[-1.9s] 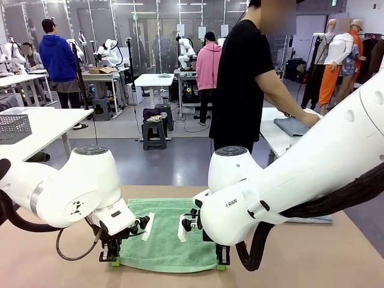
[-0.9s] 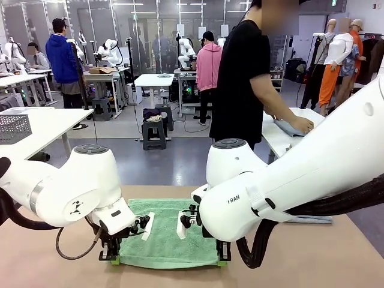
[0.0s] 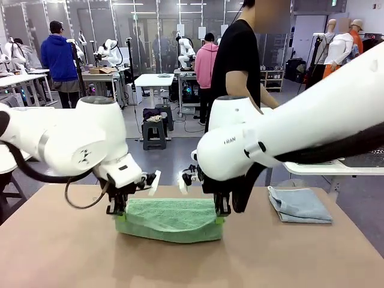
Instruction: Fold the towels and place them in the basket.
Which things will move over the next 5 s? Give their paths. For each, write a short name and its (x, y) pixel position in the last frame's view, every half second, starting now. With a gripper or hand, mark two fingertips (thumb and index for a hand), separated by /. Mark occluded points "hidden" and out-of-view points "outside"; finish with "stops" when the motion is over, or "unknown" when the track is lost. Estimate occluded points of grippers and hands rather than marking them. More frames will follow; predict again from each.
green towel: (169, 220) (169, 216) (169, 214) stops
grey-blue towel: hidden hidden (295, 125) (295, 125) (295, 125) (295, 125) hidden hidden hidden hidden (278, 131)
robot's left gripper: (122, 219)/(122, 218) (134, 196)/(134, 195) (132, 190)/(132, 189) (134, 191)/(134, 190) (134, 192)/(134, 191) (140, 189)/(140, 188) (137, 190)/(137, 189) (135, 194)/(135, 193) (133, 194)/(133, 194) (133, 197)/(132, 191) (131, 190)/(130, 182)
robot's right gripper: (219, 222)/(219, 223) (211, 202)/(211, 202) (209, 197)/(209, 197) (209, 197)/(209, 197) (210, 200)/(210, 200) (208, 198)/(208, 198) (210, 194)/(210, 194) (211, 194)/(211, 194) (213, 193)/(213, 194) (213, 191)/(212, 196) (211, 181)/(209, 190)

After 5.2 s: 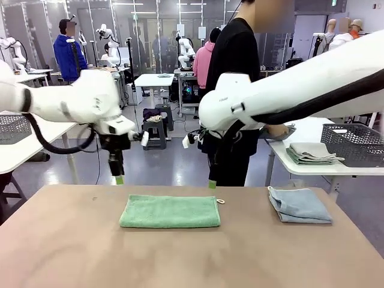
grey-blue towel: (278, 131) (299, 129) (321, 142) (316, 146) (313, 147) (313, 147) (313, 147) (313, 147) (313, 147) (313, 147) hidden
hand on the left: (287, 128)/(285, 134) (312, 126)/(310, 133) (333, 140)/(329, 147) (332, 149)/(325, 155) (334, 153)/(326, 159) (279, 160)/(275, 166) outside outside (323, 157)/(319, 165) (325, 158)/(321, 167) (322, 159)/(316, 167)
robot's left gripper: (121, 184)/(123, 175) (95, 183)/(103, 174) (83, 195)/(93, 186) (81, 192)/(89, 183) stops
robot's right gripper: (215, 177)/(211, 188) (237, 193)/(224, 203) (234, 189)/(222, 198) (230, 196)/(211, 197) (224, 194)/(203, 189) (224, 193)/(202, 188) (223, 198)/(201, 194) (217, 202)/(196, 198) (219, 203)/(199, 200) (220, 207)/(200, 205) (220, 210)/(200, 207)

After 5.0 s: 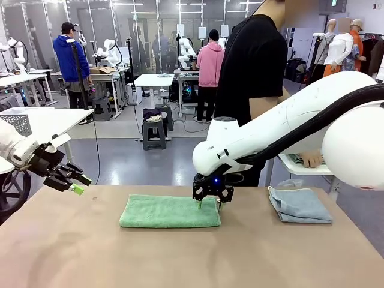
green towel: (170, 212) (170, 212) (171, 212) (180, 211) (195, 209) (192, 208) (183, 208) (172, 208) stops
stack of folded towels: (313, 154) (314, 153) hidden hidden hidden (304, 130) hidden hidden hidden hidden (304, 130)
hand on the left: (322, 159)/(316, 167) (320, 159)/(316, 166) outside outside outside outside outside outside outside outside (251, 155)/(246, 162)
robot's right gripper: (220, 210)/(200, 207) (214, 211)/(205, 210) (209, 210)/(208, 210) (214, 208)/(213, 208) (230, 201)/(228, 201) (222, 191)/(221, 191) (194, 192)/(193, 192) (168, 188)/(167, 188) (164, 193)/(158, 192) (169, 189)/(151, 184) (195, 193)/(182, 190)

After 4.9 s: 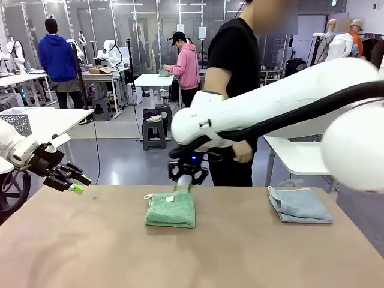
hand on the left: (251, 155)/(246, 162) outside outside (213, 155)/(209, 161) (177, 162)/(174, 167) (164, 162)/(162, 167) (156, 161)/(153, 167) (170, 161)/(168, 167) (179, 162)/(177, 168) (182, 162)/(180, 168) (182, 162)/(180, 168)
robot's right gripper: (187, 192)/(173, 188) (218, 197)/(204, 194) (218, 198)/(204, 194) (218, 198)/(205, 194) (218, 198)/(204, 194) (207, 203)/(189, 196) (197, 209)/(180, 202) (195, 210)/(178, 203) (194, 211)/(177, 205) (190, 211)/(183, 208) (189, 210)/(187, 209)

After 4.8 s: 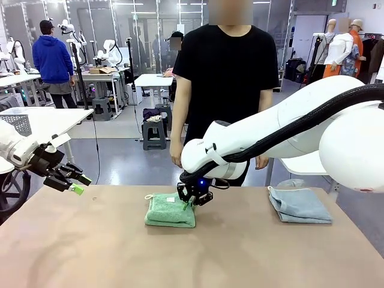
green towel: (171, 210) (172, 210) (175, 209) (204, 198) (242, 188) (264, 182) (278, 180) (280, 181) (285, 183) (297, 186) (293, 189)
hand on the right: (257, 164)/(256, 169) (251, 164)/(251, 169) (246, 163)/(245, 167) (239, 161)/(238, 166) outside (239, 160)/(240, 165) stops
robot's right gripper: (187, 210)/(186, 210) (189, 209)/(187, 209) (192, 208)/(191, 207) (215, 189)/(214, 188) (252, 176)/(251, 176) (265, 168)/(264, 167) (283, 163)/(281, 163) (286, 166)/(285, 166) (288, 167)/(287, 166) (311, 173)/(310, 172) (300, 177)/(299, 176)

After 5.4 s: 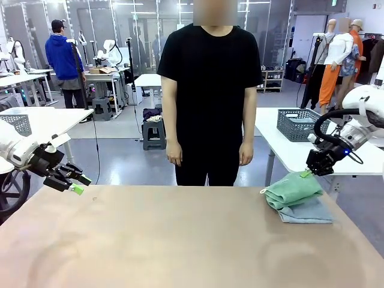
green towel: (293, 190) (298, 191) (299, 196) (299, 196) (299, 196) (299, 196) (299, 196) (299, 196) (290, 194) (280, 169) (295, 119)
blue towel with white loop: (301, 206) (301, 206) (301, 206) (301, 206) (301, 206) (301, 206) (301, 206) (301, 206) (293, 205) (288, 177) (299, 122)
hand on the left: (182, 161)/(180, 166) (182, 161)/(180, 166) (183, 161)/(181, 166) (184, 160)/(182, 166) (186, 160)/(184, 165) (196, 160)/(194, 166) (199, 164)/(196, 170) (199, 175)/(197, 182) (186, 185)/(182, 191) (203, 190)/(198, 196) (230, 185)/(226, 191)
hand on the right: (241, 160)/(241, 166) (241, 160)/(241, 166) (241, 161)/(241, 166) (243, 161)/(243, 166) (245, 161)/(244, 167) (251, 161)/(251, 167) (258, 163)/(258, 168) (287, 162)/(290, 170) (296, 190)/(310, 194) (285, 161)/(297, 161) (294, 109)/(301, 107)
robot's right gripper: (305, 180)/(303, 178) (317, 184)/(308, 175) (330, 174)/(315, 164) (347, 138)/(328, 126) (340, 131)/(315, 115) (339, 140)/(310, 127) stops

